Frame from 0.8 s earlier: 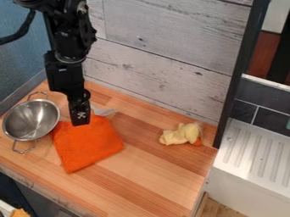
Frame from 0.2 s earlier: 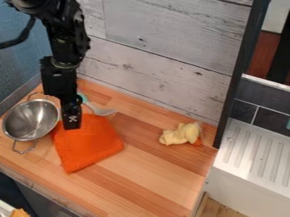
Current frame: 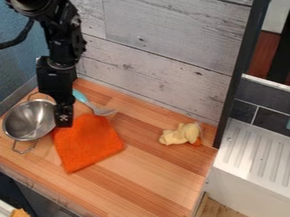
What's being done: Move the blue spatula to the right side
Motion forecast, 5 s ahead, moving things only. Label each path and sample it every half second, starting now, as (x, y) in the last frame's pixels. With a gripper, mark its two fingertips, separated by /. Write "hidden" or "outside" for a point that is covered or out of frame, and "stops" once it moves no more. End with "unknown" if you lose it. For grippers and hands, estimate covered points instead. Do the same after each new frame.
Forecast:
spatula with blue handle: (92, 105) (92, 105) (92, 105) (92, 105) (92, 106) (93, 103) (100, 94) (108, 102) (128, 140) (134, 188) (133, 200)
black robot gripper: (64, 126)/(70, 111) (66, 112)/(74, 99) (67, 104)/(77, 91) (68, 106)/(78, 93) (69, 107)/(79, 96) (72, 106)/(76, 101) (77, 98)/(81, 94) (84, 106)/(87, 101) (98, 142)/(103, 135) (104, 184)/(109, 177) (105, 195)/(110, 187)

